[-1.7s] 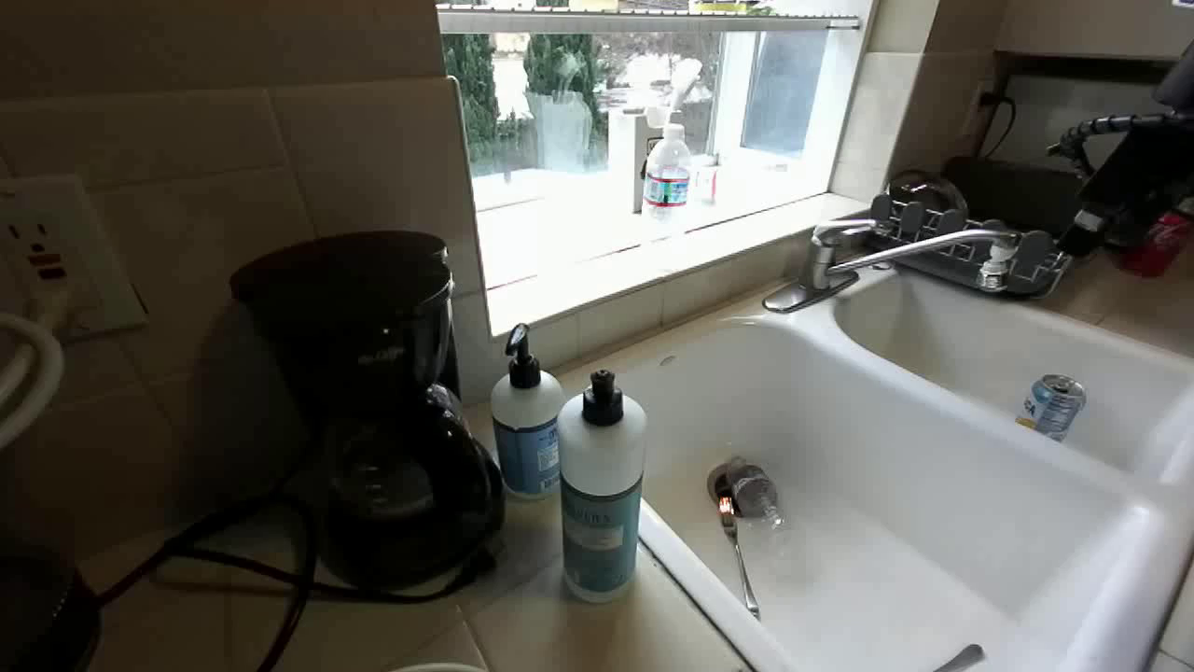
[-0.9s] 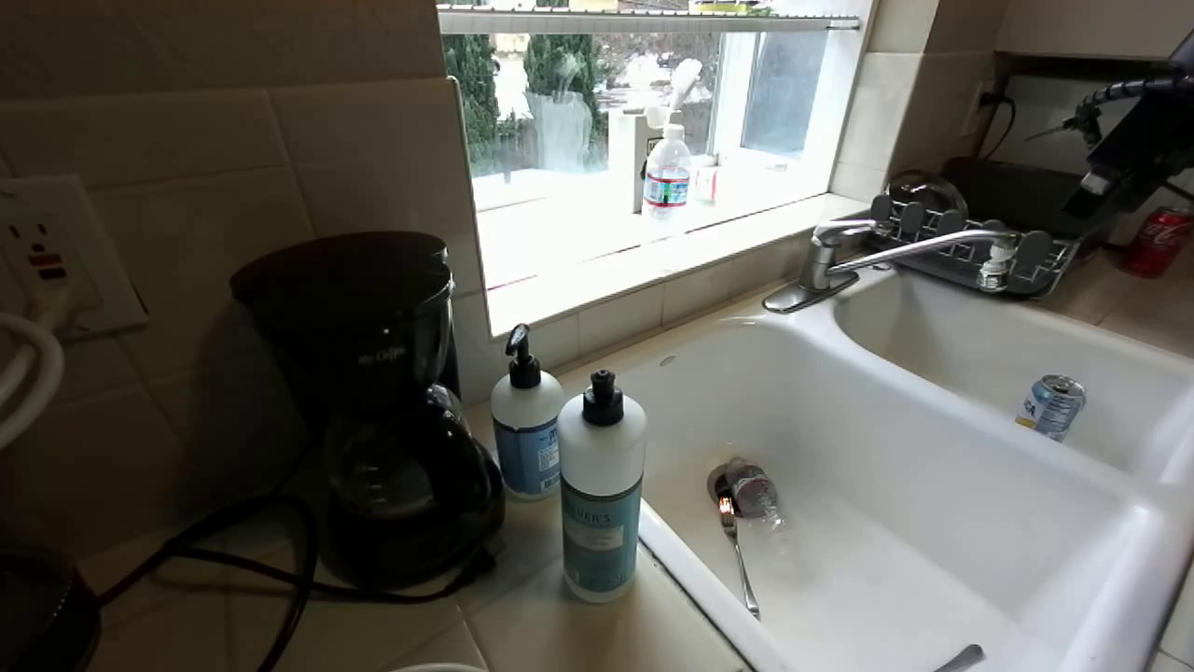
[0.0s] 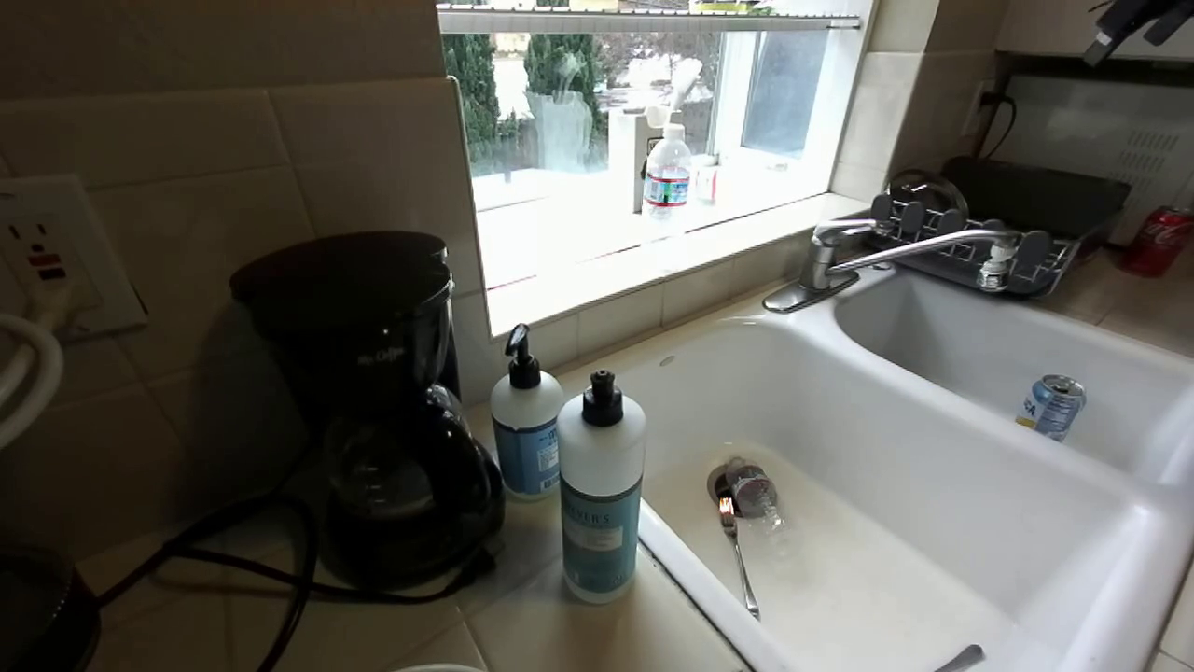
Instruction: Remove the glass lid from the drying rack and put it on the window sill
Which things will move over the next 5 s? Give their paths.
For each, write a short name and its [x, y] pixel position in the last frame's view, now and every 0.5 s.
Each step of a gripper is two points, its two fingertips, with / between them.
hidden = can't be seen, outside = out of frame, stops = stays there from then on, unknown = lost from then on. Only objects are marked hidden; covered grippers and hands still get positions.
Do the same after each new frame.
gripper: [1148, 42]/[1091, 62] [1157, 39]/[1103, 58] [1177, 58]/[1153, 80] [1117, 61]/[1084, 92] [1078, 96]/[1052, 123] [1053, 133]/[1026, 161] [1023, 143]/[998, 168] [990, 166]/[967, 189] [969, 182]/[956, 199] [949, 187]/[939, 201] [942, 192]/[938, 198]

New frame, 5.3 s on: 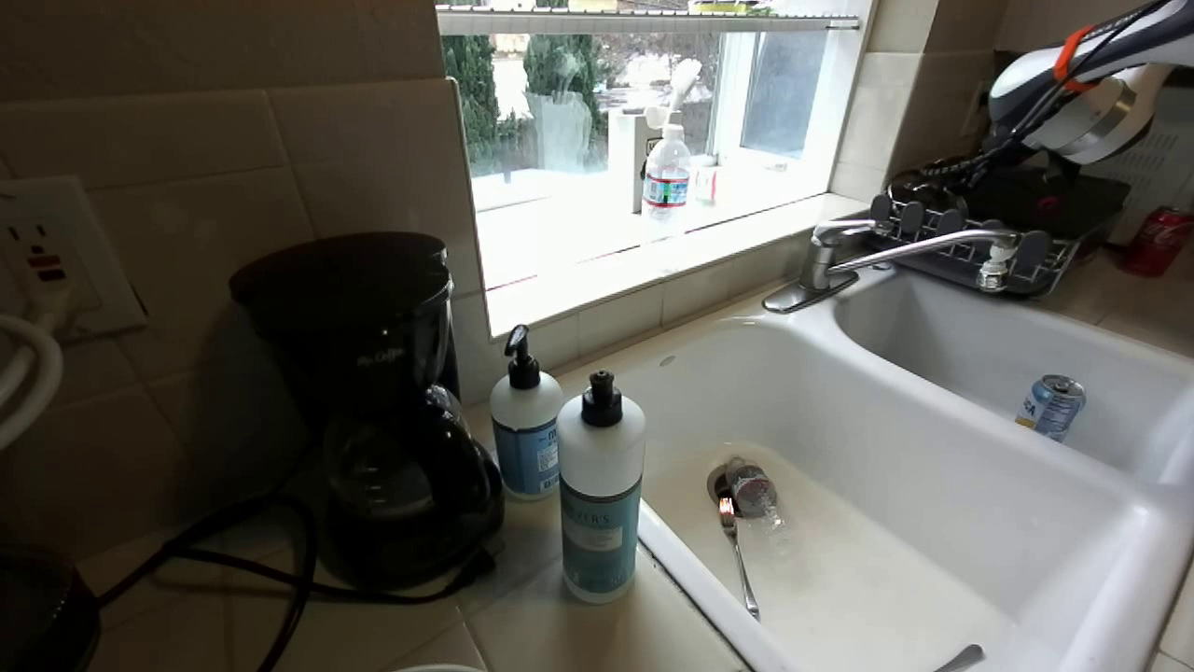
glass lid: [925, 203] [939, 179] [989, 177] [969, 155] [910, 152] [843, 156] [802, 179] [773, 200] [750, 212] [729, 224] [728, 224]
gripper: [941, 192]/[938, 198] [954, 168]/[950, 174] [1006, 163]/[1004, 169] [997, 132]/[997, 138] [887, 137]/[890, 143] [838, 139]/[840, 145] [811, 163]/[814, 170] [774, 179]/[777, 186] [747, 189]/[750, 196] [730, 201]/[733, 208] [726, 196]/[730, 205]

